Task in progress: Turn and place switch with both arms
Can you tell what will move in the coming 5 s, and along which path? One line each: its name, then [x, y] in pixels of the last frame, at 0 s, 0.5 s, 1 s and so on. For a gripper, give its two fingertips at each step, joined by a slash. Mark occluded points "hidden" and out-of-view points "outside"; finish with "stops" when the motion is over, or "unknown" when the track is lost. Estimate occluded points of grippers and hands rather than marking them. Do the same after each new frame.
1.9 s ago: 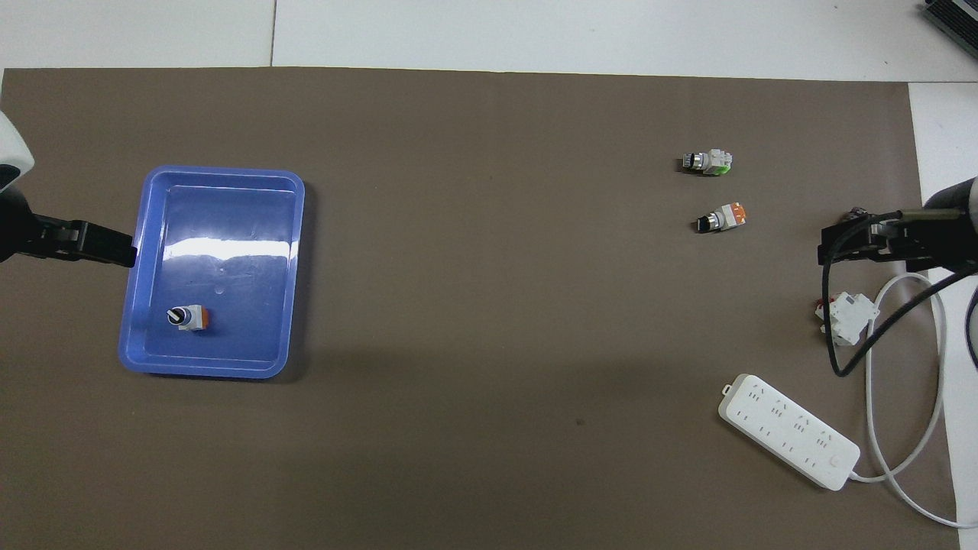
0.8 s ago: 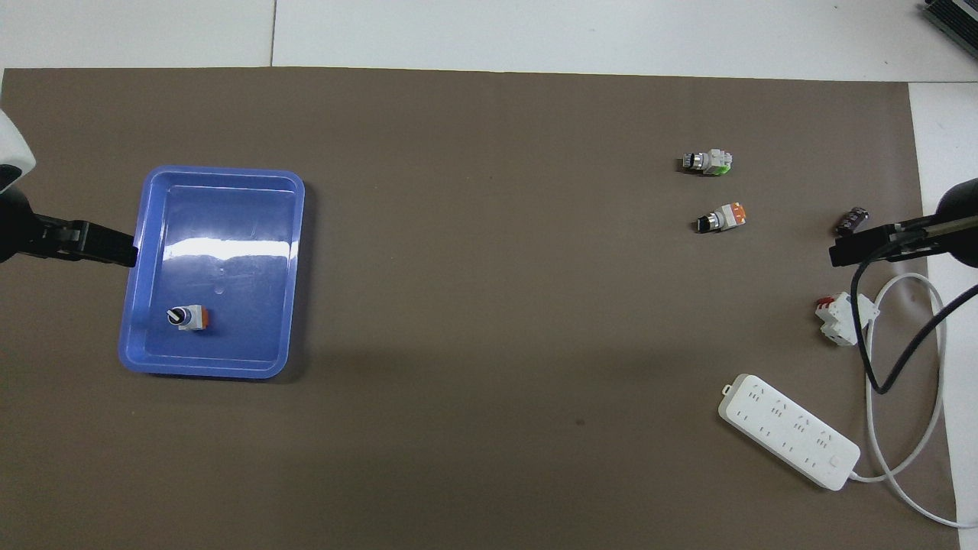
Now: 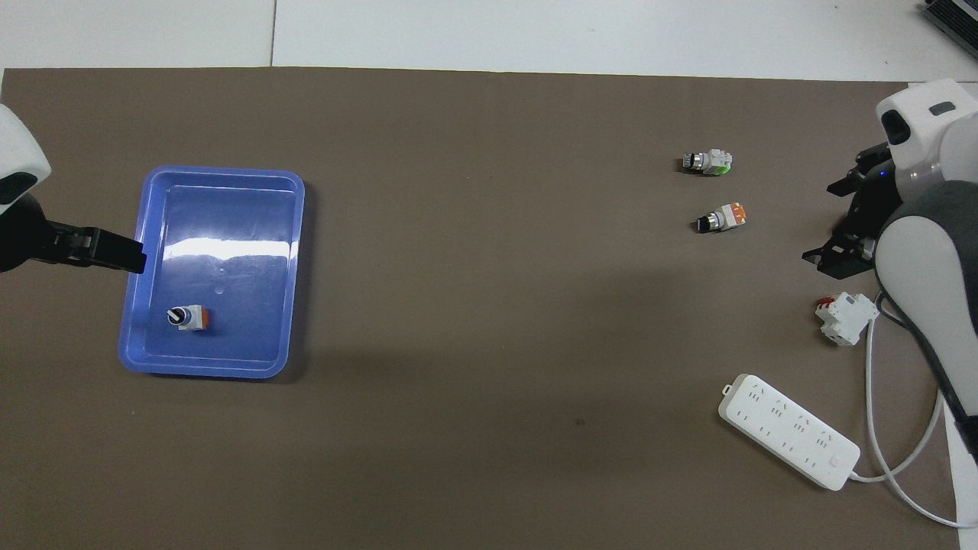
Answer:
rotary switch with orange base: [721, 218] [721, 218] [721, 218] [721, 218] [722, 217] [721, 214] [706, 220] [661, 252] [621, 264] [588, 285] [578, 302]
robot's left gripper: [136, 262]/[55, 253] [137, 264]/[55, 255] [138, 266]/[57, 258] [138, 266]/[57, 258] [138, 266]/[57, 258] [137, 267]/[56, 259] [146, 258]/[66, 249] [257, 285]/[197, 277] [383, 305]/[347, 295] [484, 323]/[458, 313] [515, 309]/[492, 302]
robot's right gripper: [835, 194]/[810, 256] [778, 188]/[786, 247] [739, 183]/[761, 233] [720, 182]/[745, 227] [721, 196]/[743, 239] [724, 205]/[732, 225] [713, 207]/[719, 230] [656, 247]/[665, 271] [613, 257]/[619, 284] [590, 278]/[595, 306] [582, 295]/[586, 324]

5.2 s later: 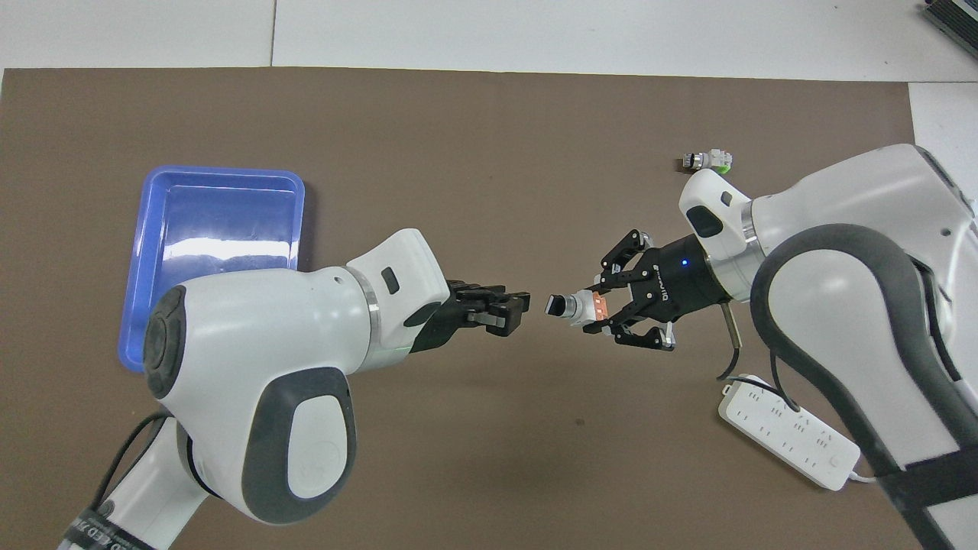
robot's left gripper: [526, 299]/[503, 292] [553, 291]/[531, 284] [559, 294]/[539, 288] [577, 312]/[556, 304] [575, 312]/[556, 305] [573, 320]/[553, 312] [571, 316]/[553, 309] [564, 303]/[546, 297] [567, 307]/[551, 301] stops

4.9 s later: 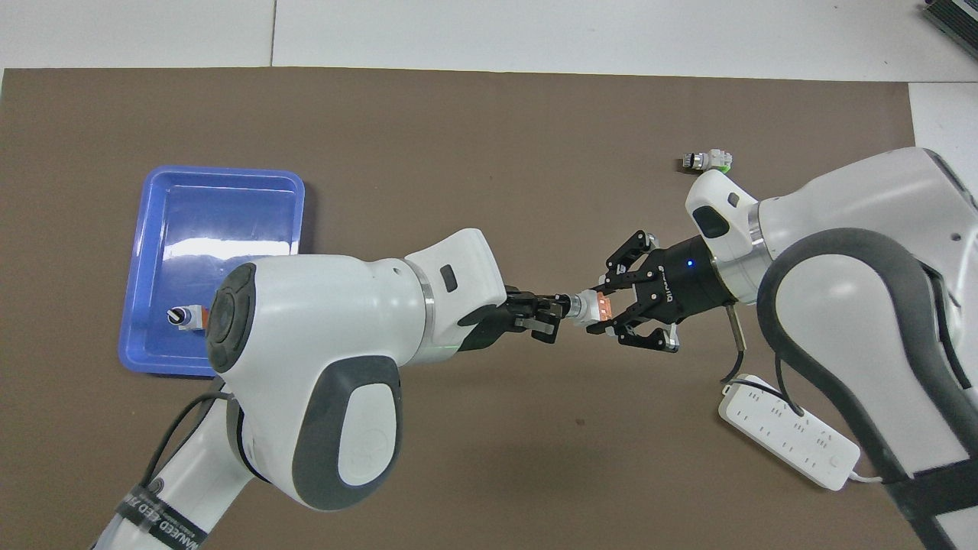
rotary switch with orange base: [582, 307] [582, 304] [582, 300] [582, 298] [582, 298] [582, 297] [578, 292] [551, 280] [485, 282] [370, 281] [264, 291]
robot's left gripper: [563, 305]/[557, 302] [563, 302]/[556, 302] [564, 292]/[557, 296] [562, 289]/[558, 295] [560, 288]/[559, 296] [560, 288]/[559, 296] [557, 281]/[557, 289] [536, 270]/[535, 278] [474, 271]/[470, 277] [353, 269]/[347, 273] [237, 279]/[230, 280]
robot's right gripper: [586, 298]/[590, 327] [586, 296]/[590, 326] [586, 290]/[590, 320] [587, 289]/[590, 318] [587, 289]/[590, 318] [587, 289]/[590, 318] [587, 282]/[592, 327] [596, 271]/[603, 339] [656, 240]/[656, 311] [726, 213]/[708, 284] [776, 198]/[728, 253]

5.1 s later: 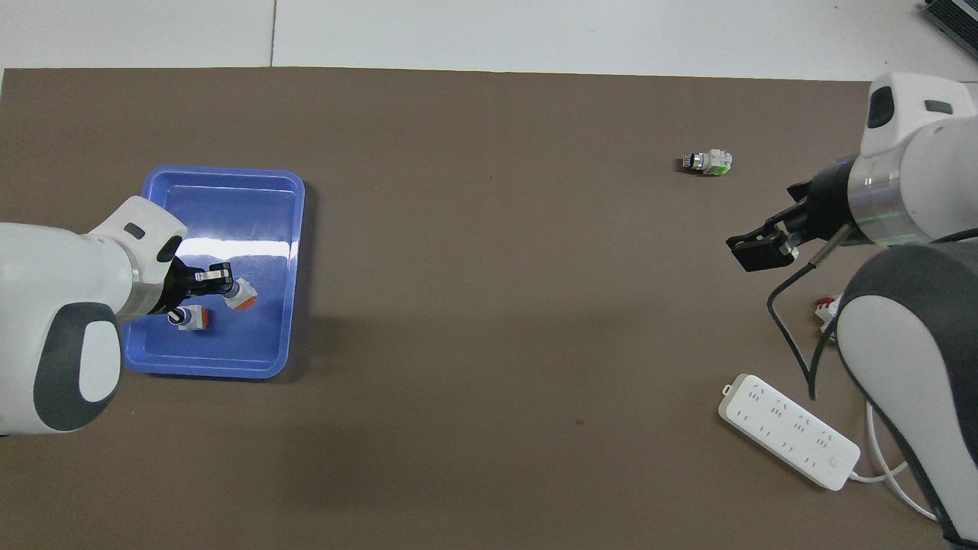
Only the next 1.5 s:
rotary switch with orange base: [237, 293] [229, 331] stops
robot's left gripper: [223, 283]/[217, 284] [217, 273]/[169, 280] [159, 260]/[96, 265] [126, 264]/[47, 266]
robot's right gripper: [793, 196]/[736, 243] [865, 204]/[789, 214] [908, 248]/[830, 243] [914, 249]/[832, 241]

